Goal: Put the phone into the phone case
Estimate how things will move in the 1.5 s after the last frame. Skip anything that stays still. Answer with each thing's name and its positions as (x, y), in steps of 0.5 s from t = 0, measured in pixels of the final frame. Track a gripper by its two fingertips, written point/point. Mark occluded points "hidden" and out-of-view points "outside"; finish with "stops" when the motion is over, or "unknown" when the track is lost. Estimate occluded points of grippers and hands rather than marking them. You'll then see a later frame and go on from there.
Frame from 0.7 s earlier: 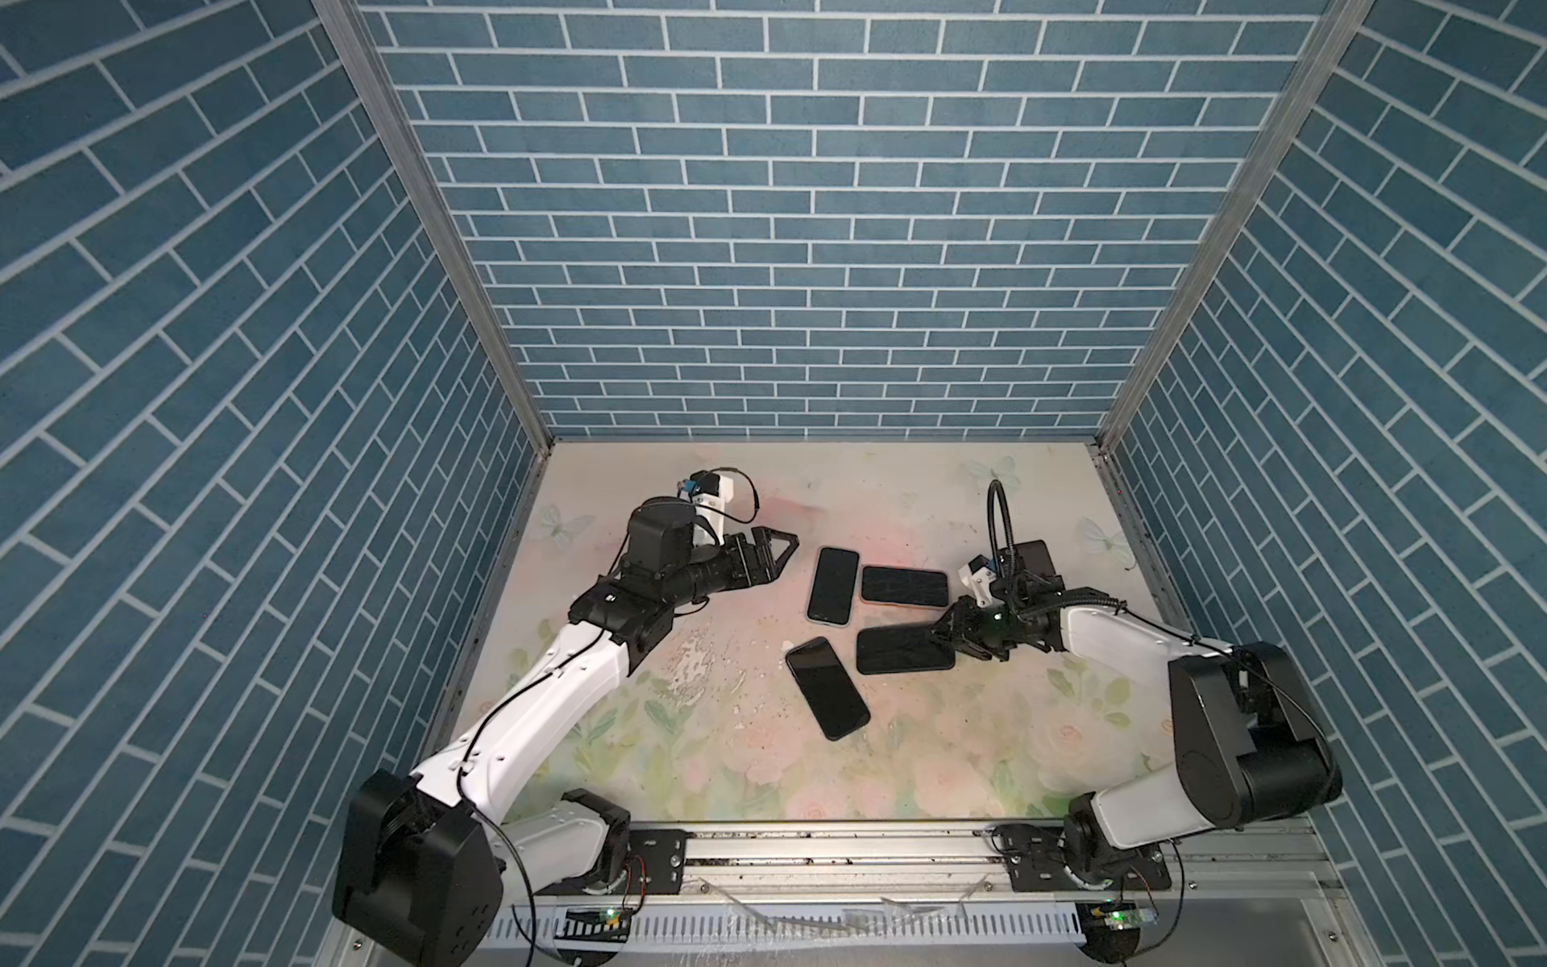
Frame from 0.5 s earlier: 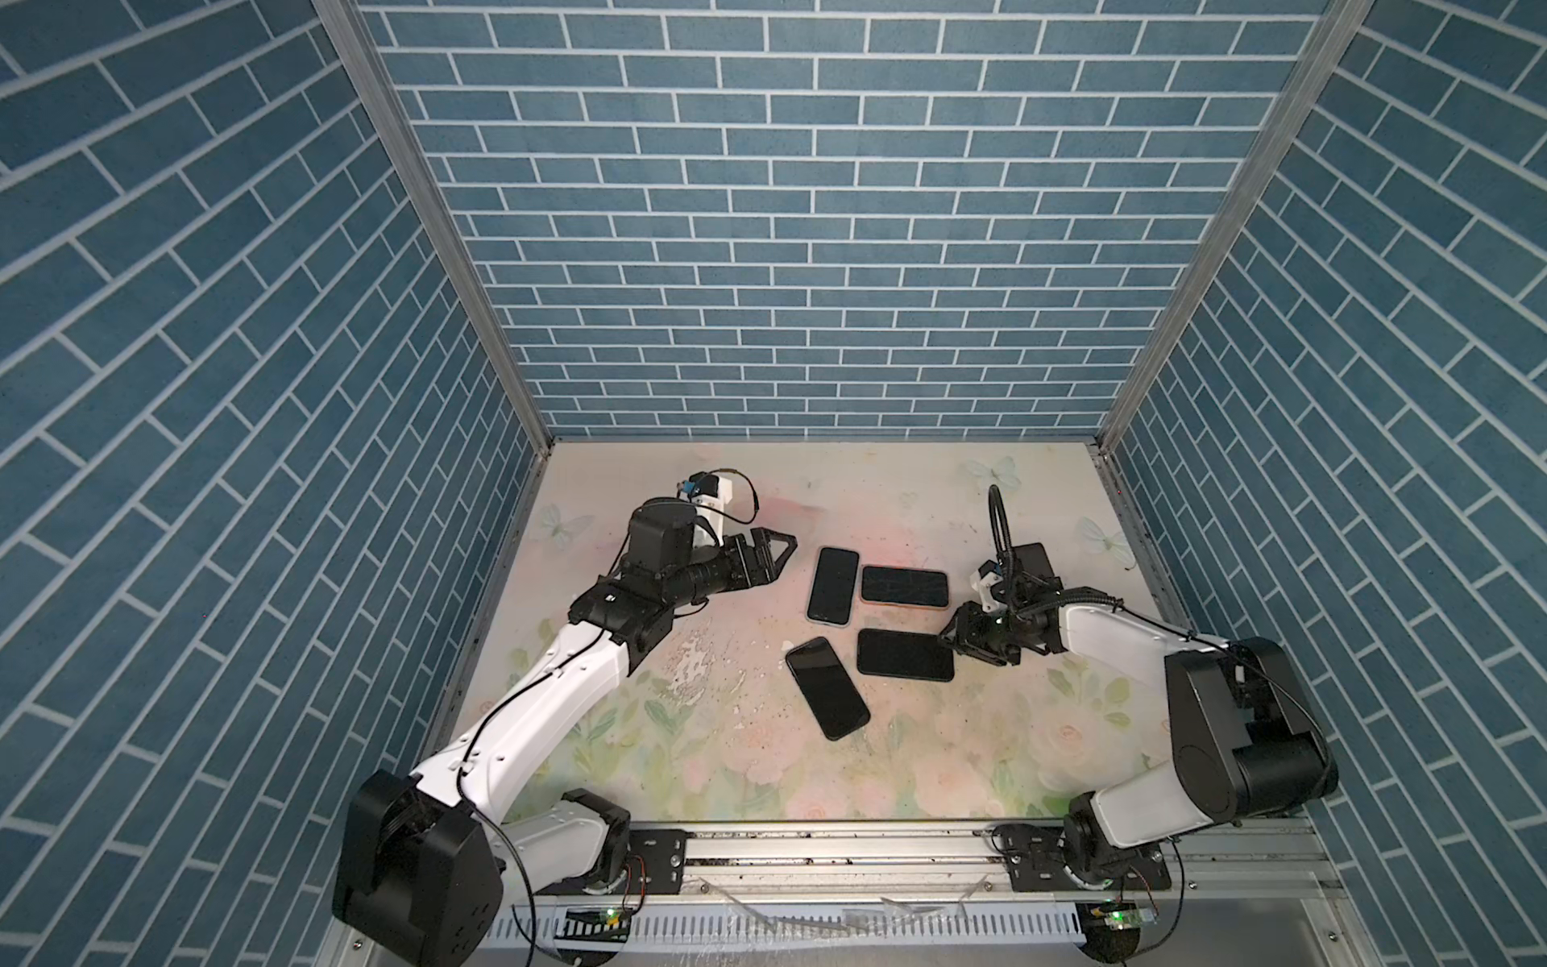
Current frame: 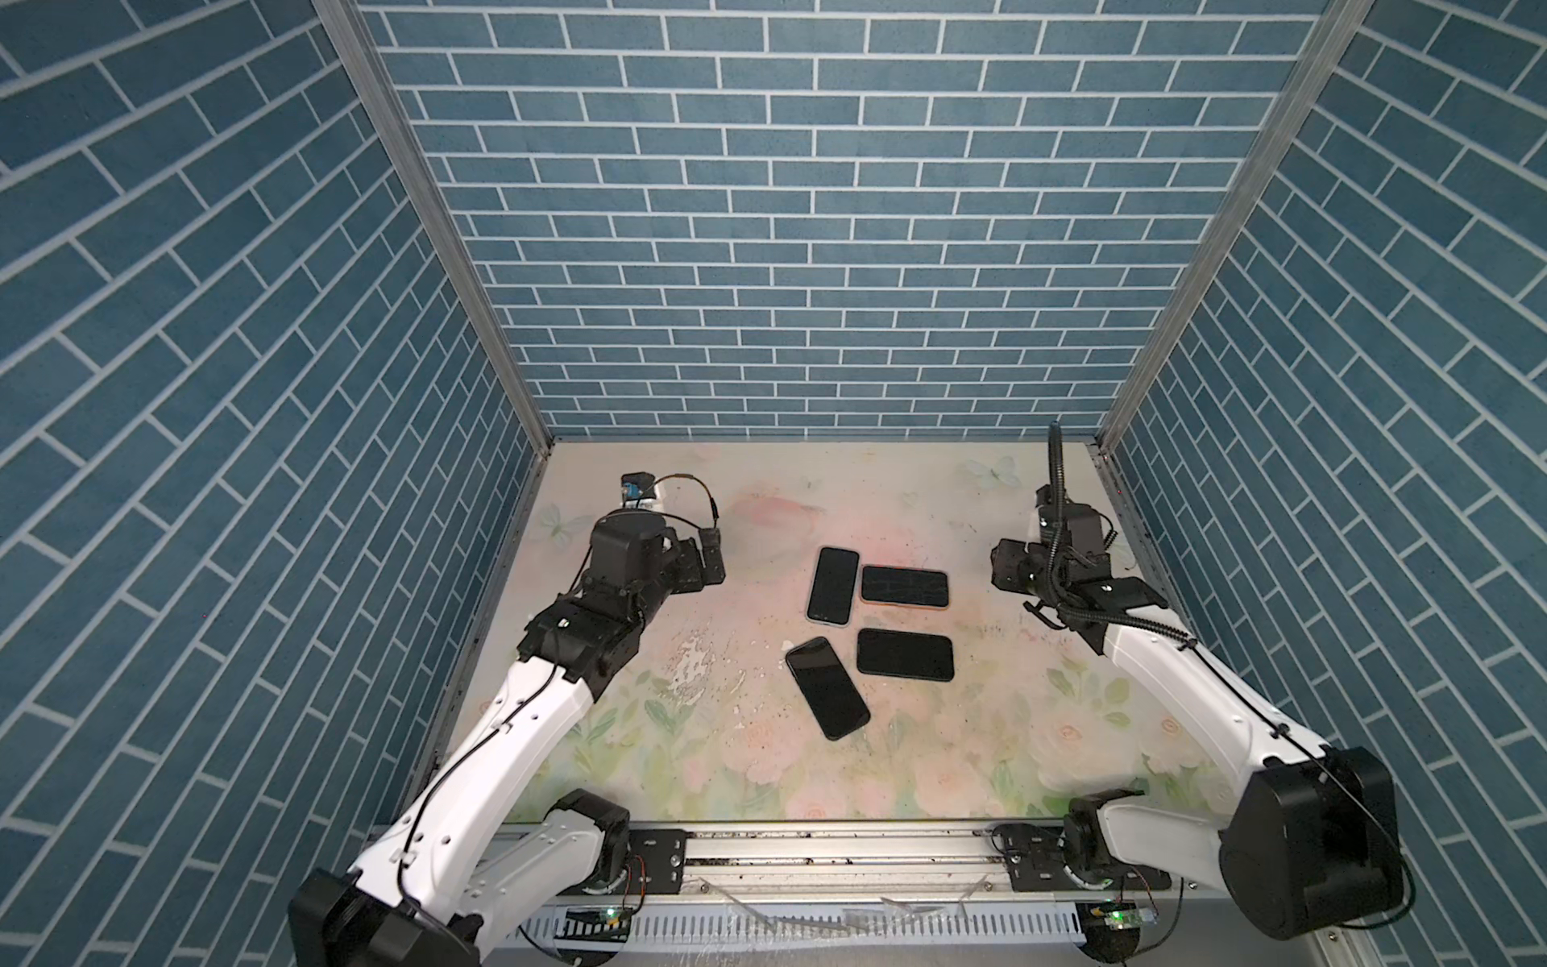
robot's left gripper: (652, 540)/(717, 533) (558, 617)/(622, 597) (594, 580)/(653, 574) (604, 565)/(663, 565)
robot's right gripper: (995, 554)/(1024, 559) (1064, 584)/(1106, 594) (1049, 581)/(1103, 595) (1040, 569)/(1097, 581)

